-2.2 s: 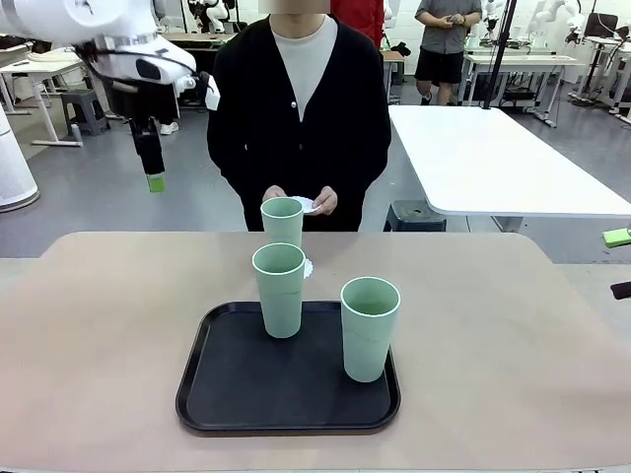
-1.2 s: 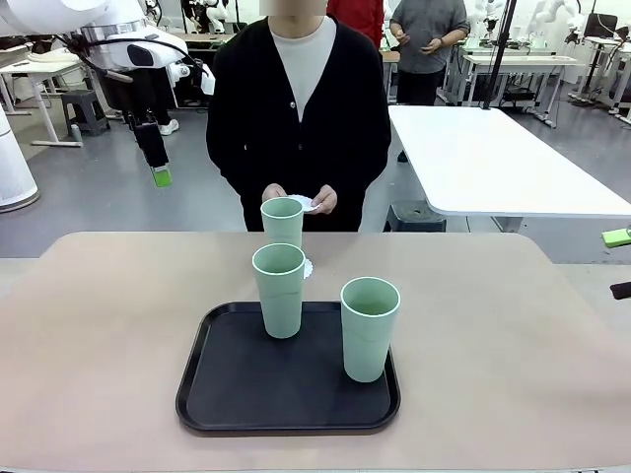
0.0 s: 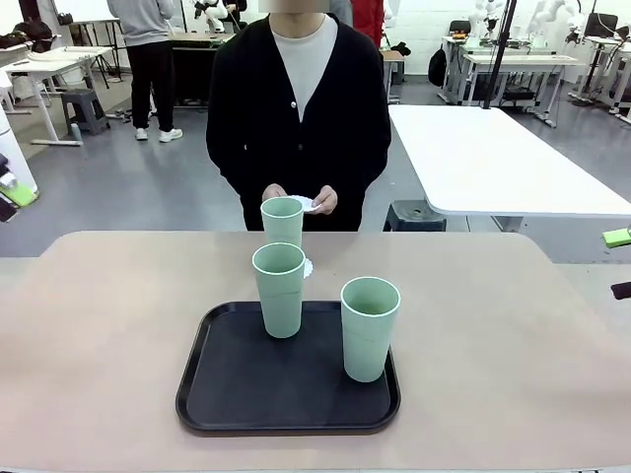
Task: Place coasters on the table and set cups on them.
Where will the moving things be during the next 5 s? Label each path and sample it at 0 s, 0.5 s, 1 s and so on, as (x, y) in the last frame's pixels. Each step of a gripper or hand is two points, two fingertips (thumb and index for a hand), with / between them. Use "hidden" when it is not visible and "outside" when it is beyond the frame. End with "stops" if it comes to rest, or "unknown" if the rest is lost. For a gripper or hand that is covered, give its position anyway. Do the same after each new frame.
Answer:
white scalloped coaster: (303, 204) (304, 205) (305, 206) (320, 202) (369, 220) (450, 264) (457, 273) stops
white scalloped coaster: (298, 203) (298, 204) (299, 204) (299, 200) (299, 197) (297, 198) (294, 199) (289, 200) (278, 202) stops
hand on the left: (287, 197)/(286, 205) (287, 198)/(286, 206) (287, 198)/(287, 206) (288, 196)/(287, 204) (288, 195)/(286, 203) (285, 195)/(284, 203) (283, 196)/(282, 203) (277, 197)/(276, 206) (267, 200)/(266, 210) (262, 203)/(263, 212) (269, 202)/(268, 211)
hand on the right: (313, 205)/(308, 213) (313, 206)/(309, 214) (314, 207)/(310, 214) (325, 201)/(321, 209) (371, 218)/(372, 222) (451, 260)/(462, 256) (429, 253)/(441, 252) (349, 220)/(356, 227) (288, 198)/(292, 208) (287, 198)/(290, 208) (292, 198)/(295, 207)
robot's left gripper: (35, 208)/(17, 220) outside outside outside stops
robot's right gripper: (615, 293)/(605, 245) (615, 293)/(605, 245) (615, 293)/(605, 245) (615, 293)/(605, 245) (615, 293)/(605, 245) (615, 293)/(605, 245) (615, 293)/(605, 245) (614, 295)/(604, 246) (588, 307)/(564, 286) (514, 287)/(512, 309) (480, 253)/(480, 278)

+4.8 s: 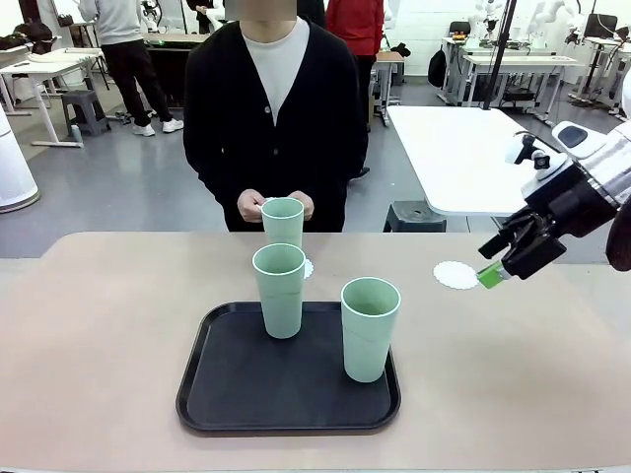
white scalloped coaster: (276, 204) (282, 204) (288, 203) (292, 203) (292, 203) (293, 203) (290, 203) stops
hand on the left: (264, 203)/(265, 212) (275, 201)/(273, 209) (285, 198)/(281, 207) (293, 197)/(286, 205) (294, 197)/(287, 205) (296, 197)/(288, 205) (294, 197)/(286, 205) (293, 196)/(284, 204) stops
hand on the right: (289, 197)/(293, 207) (296, 199)/(297, 208) (303, 201)/(301, 208) (306, 202)/(304, 209) (305, 203)/(304, 209) (305, 203)/(304, 209) (305, 203)/(303, 209) (305, 204)/(303, 210) (304, 203)/(302, 209) stops
robot's right gripper: (486, 258)/(485, 284) (480, 254)/(480, 279) (474, 253)/(486, 287) (447, 264)/(461, 299) (439, 270)/(453, 303) (440, 274)/(454, 307) (430, 297)/(444, 328) (413, 299)/(426, 331) (414, 282)/(429, 317) (426, 282)/(440, 316) (422, 287)/(436, 321)

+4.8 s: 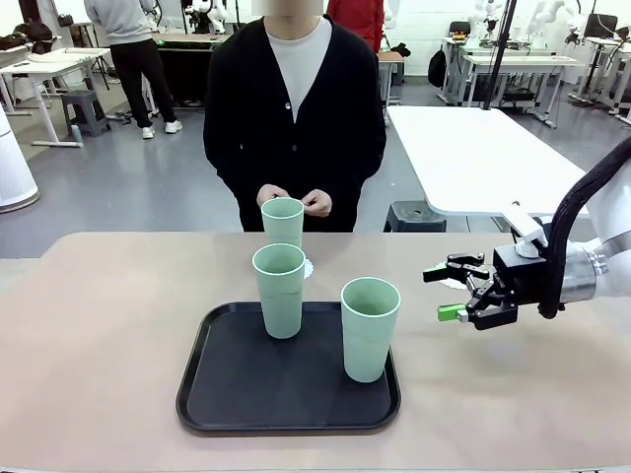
green plastic cup: (369, 328) (369, 328) (369, 328) (369, 328) (369, 328) (369, 328) (367, 329) (368, 301) (371, 249) (369, 191) (386, 183)
robot's right gripper: (425, 281)/(439, 315) (413, 297)/(428, 331) (395, 304)/(410, 339) (383, 312)/(400, 348) (374, 319)/(390, 356) (363, 325)/(380, 361) (351, 337)/(363, 361) (349, 329)/(363, 359) (358, 246)/(361, 271) (360, 204)/(357, 227) (370, 195)/(369, 216)

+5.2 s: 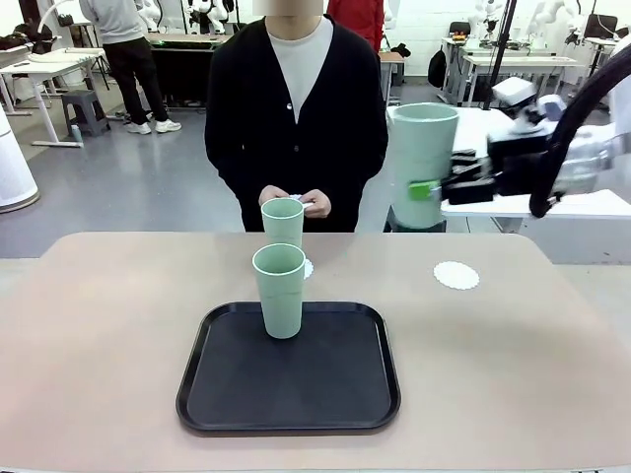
green plastic cup: (422, 165) (493, 137) (507, 131) (510, 156) (503, 189) (492, 213) (479, 223) (476, 226) (476, 228) (472, 234) (468, 240)
robot's right gripper: (415, 174)/(417, 191) (482, 149)/(493, 158) (487, 146)/(497, 154) (489, 161)/(499, 171) (489, 202)/(504, 216) (473, 220)/(486, 236) (460, 230)/(471, 246) (459, 231)/(471, 247) (458, 233)/(470, 250) (449, 242)/(460, 260) (450, 242)/(462, 260)

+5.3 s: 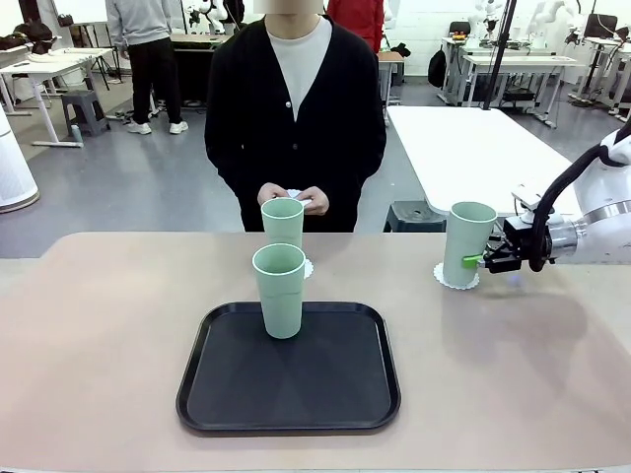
robot's right gripper: (451, 246)/(463, 264) (451, 247)/(463, 264) (450, 247)/(463, 265) (451, 249)/(463, 266) (450, 249)/(463, 266) (449, 249)/(462, 266) (450, 249)/(466, 268) (451, 252)/(468, 271) (455, 251)/(471, 270) (459, 249)/(475, 268) (471, 245)/(484, 265)

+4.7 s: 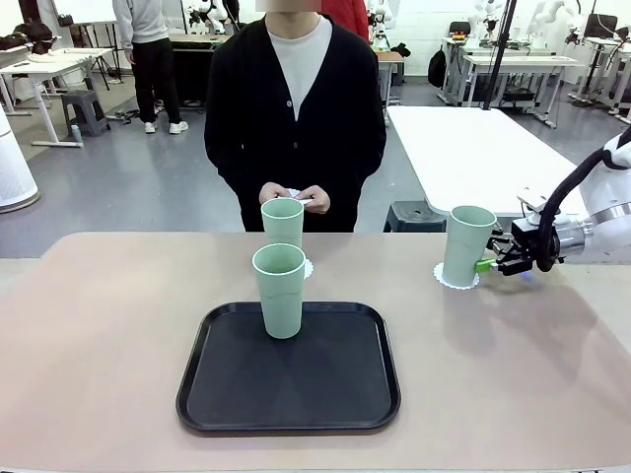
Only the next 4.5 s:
robot's right gripper: (461, 248)/(476, 268) (484, 242)/(497, 262) (521, 237)/(529, 259) (535, 217)/(517, 237) (538, 219)/(513, 231) (537, 215)/(512, 229) (537, 215)/(512, 227) outside outside outside

